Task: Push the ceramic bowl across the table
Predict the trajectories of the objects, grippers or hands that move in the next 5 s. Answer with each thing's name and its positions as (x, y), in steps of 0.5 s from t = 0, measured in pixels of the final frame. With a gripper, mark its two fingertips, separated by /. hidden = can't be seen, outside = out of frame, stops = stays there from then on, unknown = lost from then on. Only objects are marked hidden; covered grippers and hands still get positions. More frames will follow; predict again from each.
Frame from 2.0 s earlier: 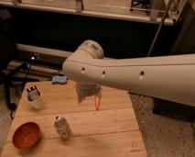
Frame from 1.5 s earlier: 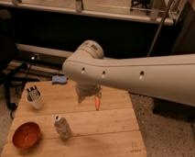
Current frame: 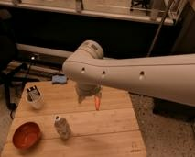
robot's right gripper: (79, 101)/(100, 94) (79, 101)/(100, 94) (62, 99)/(83, 91) (41, 99)/(62, 90) (18, 115)/(39, 99) (2, 129)/(24, 110) outside/(15, 118) outside/(6, 126) outside/(7, 134) outside/(5, 138) outside/(8, 141)

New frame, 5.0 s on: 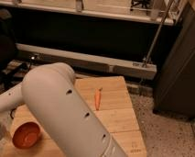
red ceramic bowl: (27, 136) (37, 124) (45, 116) (55, 110) (63, 104) (69, 99) stops
robot's right gripper: outside/(8, 141) outside/(16, 138) (13, 141)/(29, 124) (28, 129)/(43, 115) (36, 120)/(51, 108) (45, 110)/(61, 100) (52, 103)/(67, 95) (39, 105)/(54, 96) (42, 104)/(45, 102) (45, 103)/(46, 102) (48, 102)/(50, 101)

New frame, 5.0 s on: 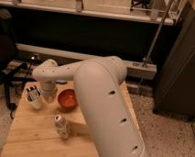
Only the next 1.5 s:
red ceramic bowl: (68, 99) (68, 99) (77, 97) (84, 96)
robot's right gripper: (48, 102)/(50, 101) (53, 100)/(54, 100) (61, 99)/(62, 99) (68, 97)/(69, 96)

